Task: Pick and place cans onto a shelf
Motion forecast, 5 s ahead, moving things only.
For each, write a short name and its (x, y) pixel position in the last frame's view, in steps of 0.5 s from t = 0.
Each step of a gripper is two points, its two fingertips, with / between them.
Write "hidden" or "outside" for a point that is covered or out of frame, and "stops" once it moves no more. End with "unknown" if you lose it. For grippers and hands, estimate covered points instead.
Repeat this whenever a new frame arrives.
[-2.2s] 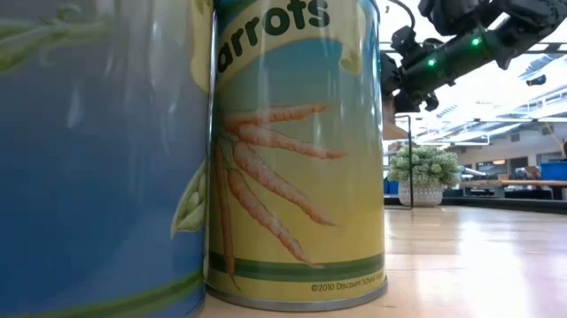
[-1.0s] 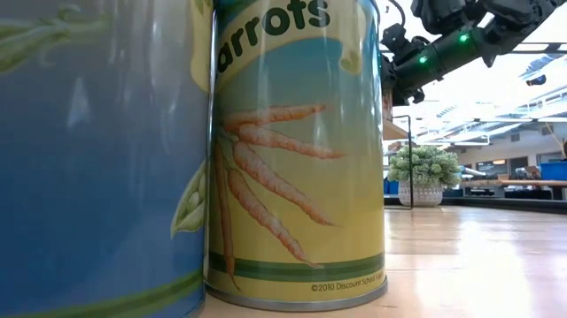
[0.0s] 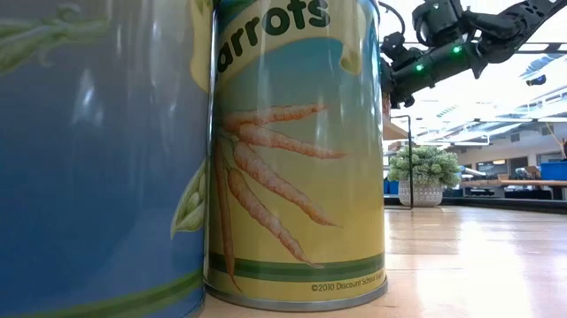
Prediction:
robot's left gripper: (315, 49)/(325, 20) (306, 63)/(319, 39) (308, 105)/(323, 92) (314, 111)/(331, 99) (315, 96)/(328, 76) (289, 40)/(289, 13) (240, 16)/outside outside outside (106, 3)/outside (94, 27)/outside
robot's right gripper: (344, 99)/(360, 107) (344, 93)/(359, 101) (339, 81)/(355, 90) (341, 72)/(357, 82) (347, 42)/(360, 57) (348, 9)/(358, 37) outside/(341, 12) outside outside outside outside

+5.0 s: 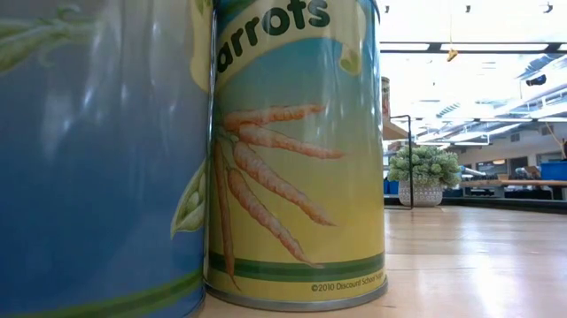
carrots can: (296, 144) (296, 144) (296, 144) (296, 144) (296, 144) (296, 144) (293, 144) (283, 143) (283, 141) (294, 134) (360, 101)
robot's left gripper: (94, 27)/outside (90, 32)/(73, 1) (84, 31)/outside (67, 29)/outside (66, 32)/outside (66, 32)/outside (66, 32)/outside (65, 19)/outside (52, 22)/outside (46, 19)/outside (47, 18)/outside
robot's right gripper: outside outside/(389, 42) outside/(335, 53) (489, 20)/(383, 111) (489, 104)/(397, 168) (410, 130)/(360, 179) (379, 120)/(330, 166) (298, 105)/(274, 163) (223, 124)/(240, 164) (234, 109)/(247, 152) (327, 85)/(312, 136)

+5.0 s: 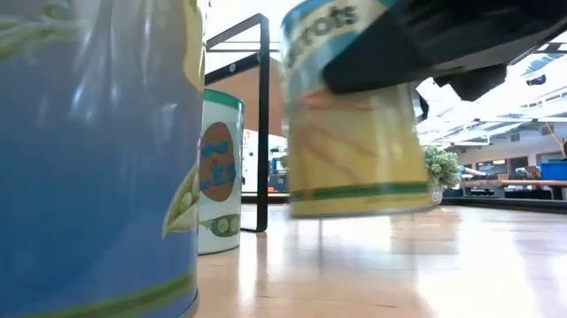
carrots can: (356, 103) (409, 69) (420, 36) (421, 10) (378, 23) (349, 51) (345, 66) (341, 80) (339, 83) stops
robot's left gripper: (47, 18)/outside (64, 23)/outside (149, 16)/outside (177, 32)/(174, 9) stops
robot's right gripper: (319, 88)/(306, 138) (391, 53)/(362, 105) (414, 21)/(393, 70) outside/(398, 26) (351, 12)/(372, 38) (323, 53)/(350, 66) (319, 75)/(346, 84) (319, 88)/(345, 97) (314, 92)/(343, 103) (307, 71)/(335, 80) (303, 57)/(330, 65)

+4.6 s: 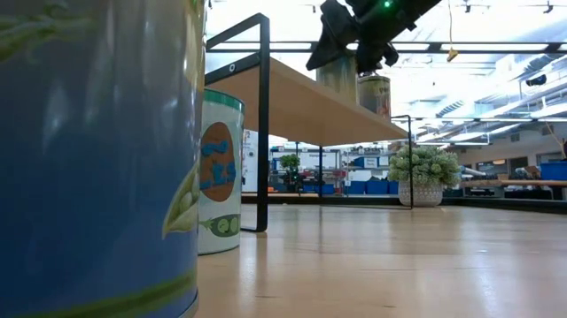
carrots can: (337, 81) (337, 81) (337, 81) (338, 86) (338, 89) (338, 89) (336, 90) (329, 93) (322, 95) (315, 96) (315, 96)
robot's right gripper: (307, 69)/(334, 77) (302, 51)/(328, 59) (309, 48)/(328, 53) (326, 73)/(336, 68) (316, 73)/(330, 67) (356, 67)/(355, 61) (349, 80)/(354, 70) (342, 81)/(348, 71) (337, 91)/(341, 81) (330, 92)/(336, 82) (331, 70)/(338, 63)

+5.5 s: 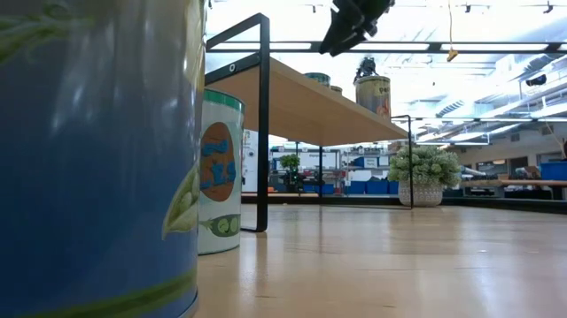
robot's left gripper: (186, 29)/(183, 8) (188, 33)/(187, 14) (189, 35)/(189, 17) (189, 36)/(190, 17) (189, 36)/(190, 17) (189, 36)/(190, 17) (189, 35)/(190, 16) (174, 3)/outside outside outside outside
robot's right gripper: (318, 52)/(330, 54) (320, 54)/(333, 62) (304, 66)/(316, 75) (297, 80)/(309, 87) (308, 92)/(318, 99) (312, 93)/(321, 100) (310, 75)/(319, 81) (286, 46)/(294, 55) outside/(273, 10) outside outside

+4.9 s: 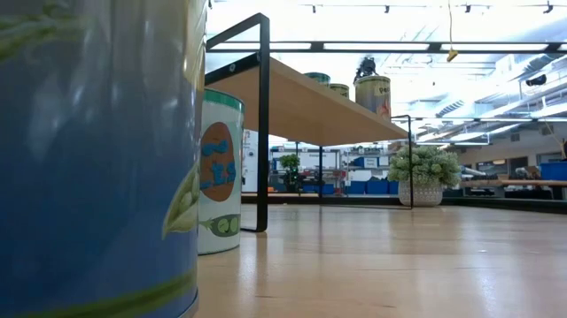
blue peas can: (77, 145) (77, 145) (92, 145) (187, 146) (338, 150) (357, 151) (372, 146) (372, 116) (372, 86) (367, 49) (384, 39)
robot's left gripper: outside outside outside (99, 85)/outside (264, 91)/(277, 44) (277, 61)/outside (271, 51)/outside (271, 61)/(280, 1) (179, 24)/outside outside outside
robot's right gripper: outside outside outside outside/(409, 6) outside/(418, 54) (477, 31)/(387, 95) (420, 86)/(334, 127) (389, 95)/(330, 133) (388, 58)/(350, 108) (357, 18)/(368, 59) (370, 18)/(388, 49)

